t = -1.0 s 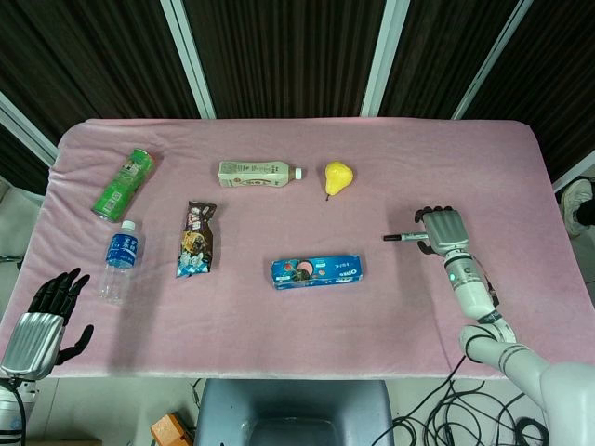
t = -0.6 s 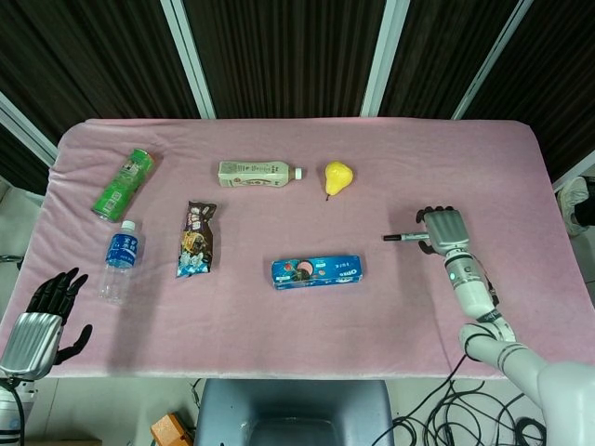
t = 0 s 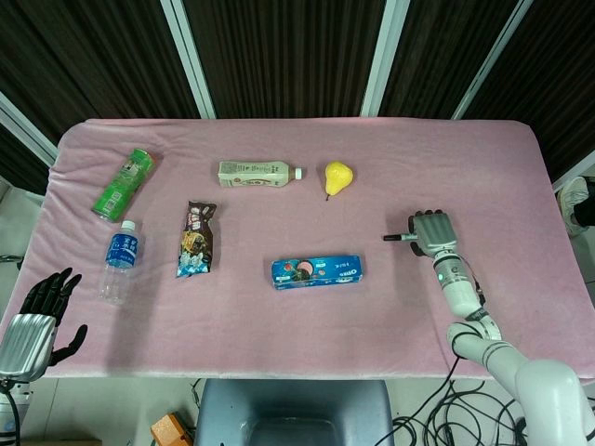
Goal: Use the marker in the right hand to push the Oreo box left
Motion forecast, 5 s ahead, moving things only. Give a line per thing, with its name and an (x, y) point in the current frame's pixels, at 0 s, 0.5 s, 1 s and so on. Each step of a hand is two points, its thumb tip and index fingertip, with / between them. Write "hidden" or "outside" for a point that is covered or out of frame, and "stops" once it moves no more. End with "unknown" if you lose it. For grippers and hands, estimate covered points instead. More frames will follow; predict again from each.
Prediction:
blue Oreo box: (317, 272) (317, 272) (317, 272) (317, 272) (317, 272) (317, 272) (302, 272) (268, 272) (244, 273) (239, 275) (239, 275)
marker with black cap: (409, 237) (410, 240) (412, 240) (408, 243) (390, 274) (390, 272) (372, 271) (337, 269) (329, 266) (361, 261) (373, 262)
left hand: (84, 326)/(79, 276) (84, 326)/(78, 276) (84, 327)/(79, 276) (84, 326)/(79, 275) (78, 326)/(73, 276) (78, 327)/(73, 276) (77, 326)/(71, 275) stops
right hand: (413, 242)/(412, 230) (414, 244)/(413, 233) (416, 244)/(416, 233) (412, 250)/(412, 237) (396, 281)/(392, 267) (395, 279)/(391, 265) (377, 277)/(371, 264) (343, 274)/(337, 261) (335, 272)/(329, 259) (366, 267)/(361, 252) (380, 268)/(372, 249)

